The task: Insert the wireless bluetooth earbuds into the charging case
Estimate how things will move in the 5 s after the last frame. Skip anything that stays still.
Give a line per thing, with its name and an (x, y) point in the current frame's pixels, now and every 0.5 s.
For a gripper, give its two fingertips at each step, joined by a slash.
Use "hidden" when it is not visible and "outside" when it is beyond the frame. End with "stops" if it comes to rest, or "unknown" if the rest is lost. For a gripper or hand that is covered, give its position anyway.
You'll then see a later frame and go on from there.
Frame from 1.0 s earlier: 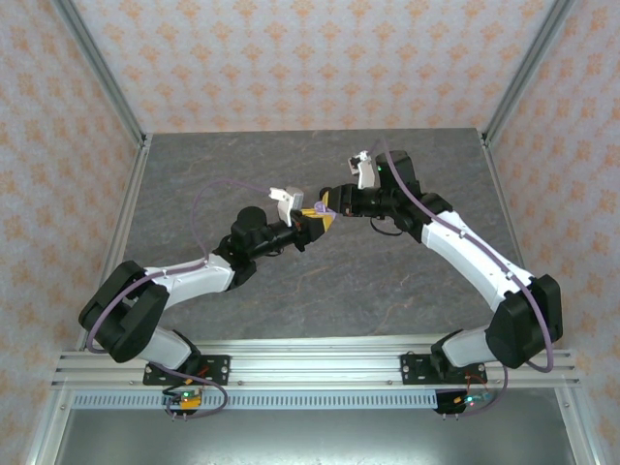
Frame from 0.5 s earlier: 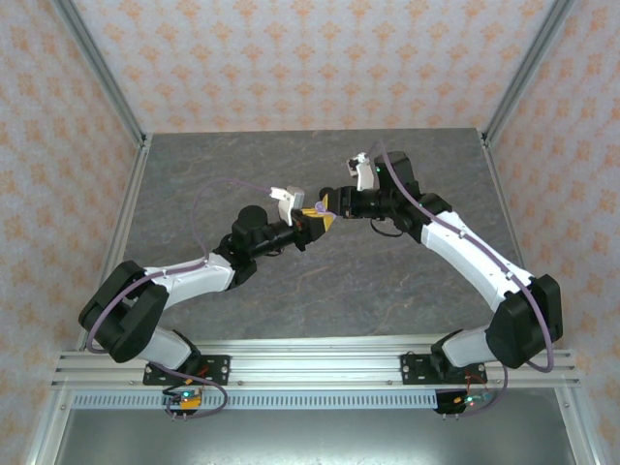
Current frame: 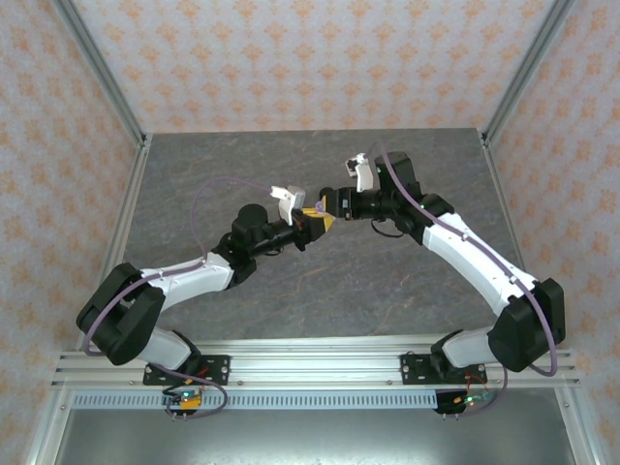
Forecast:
purple earbud charging case: (324, 210) (326, 214) (329, 216) (331, 217) (332, 219) (334, 222) (336, 225) (337, 227) (337, 227) (334, 229) (330, 226)
robot's left gripper: (326, 214)/(329, 216) (328, 218)/(331, 221) (331, 219)/(334, 223) (329, 220)/(333, 223) (330, 220)/(333, 223) (331, 221)/(334, 225) (334, 228)/(337, 232) (336, 230)/(339, 235) (334, 231)/(337, 236) (331, 229)/(335, 234) (329, 227)/(333, 232)
robot's right gripper: (323, 204)/(329, 203) (320, 209)/(332, 208) (322, 207)/(336, 206) (334, 202)/(339, 201) (335, 208)/(336, 208) (329, 211)/(333, 211) (335, 202)/(343, 202) (332, 207)/(341, 207) (330, 214)/(338, 214) stops

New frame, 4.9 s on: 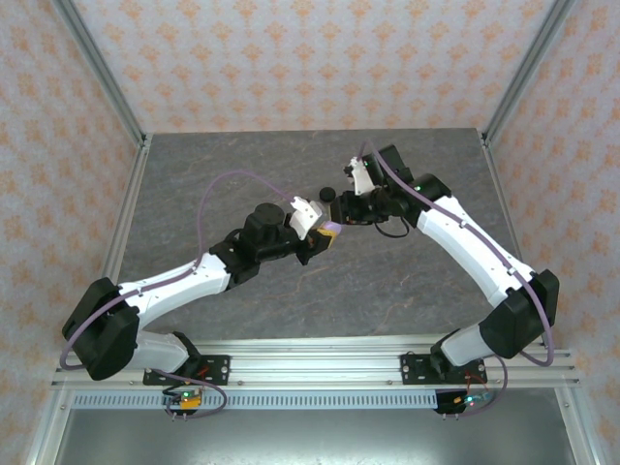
purple earbud charging case: (331, 229) (323, 211) (313, 209) hidden hidden (323, 229) stops
robot's left gripper: (329, 227)/(333, 232) (321, 214)/(325, 217) (309, 206)/(315, 206) (312, 220)/(318, 219) (321, 225)/(326, 224) (323, 231)/(329, 230) (319, 233)/(332, 230) (300, 223)/(322, 222) (264, 215)/(290, 216) (214, 213)/(245, 213) (180, 219)/(216, 217)
robot's right gripper: (332, 216)/(340, 216) (354, 207)/(366, 207) (383, 208)/(395, 211) (382, 210)/(394, 214) (381, 212)/(393, 216) (380, 214)/(392, 218) (379, 215)/(391, 219) (388, 216)/(402, 220) (415, 215)/(432, 219) (432, 212)/(449, 216) (449, 216)/(468, 224)

